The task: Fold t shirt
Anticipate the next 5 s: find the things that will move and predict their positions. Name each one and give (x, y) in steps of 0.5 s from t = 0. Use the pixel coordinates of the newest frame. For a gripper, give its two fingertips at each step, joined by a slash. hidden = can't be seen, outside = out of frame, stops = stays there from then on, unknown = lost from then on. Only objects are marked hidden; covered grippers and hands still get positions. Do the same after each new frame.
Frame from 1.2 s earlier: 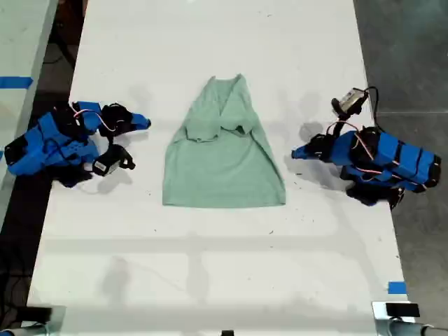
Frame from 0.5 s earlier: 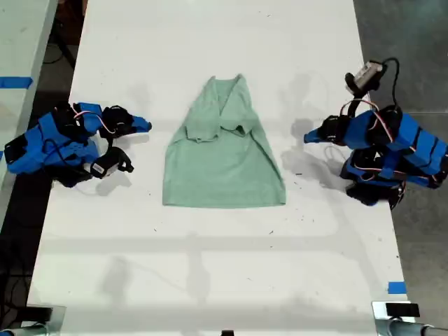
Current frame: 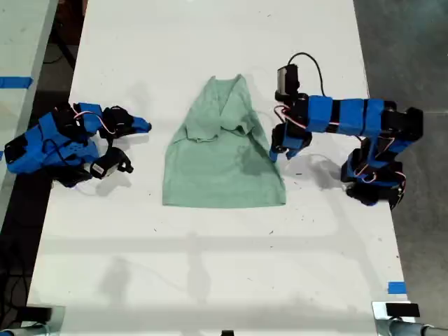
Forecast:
robot's right gripper: (288, 155)/(278, 156) (285, 169)/(274, 169) (283, 168)/(282, 169) (275, 156)/(274, 156) (248, 163)/(247, 163) (242, 169)/(232, 172) (256, 163)/(238, 168) (288, 154)/(277, 154) (301, 167)/(299, 167) stops

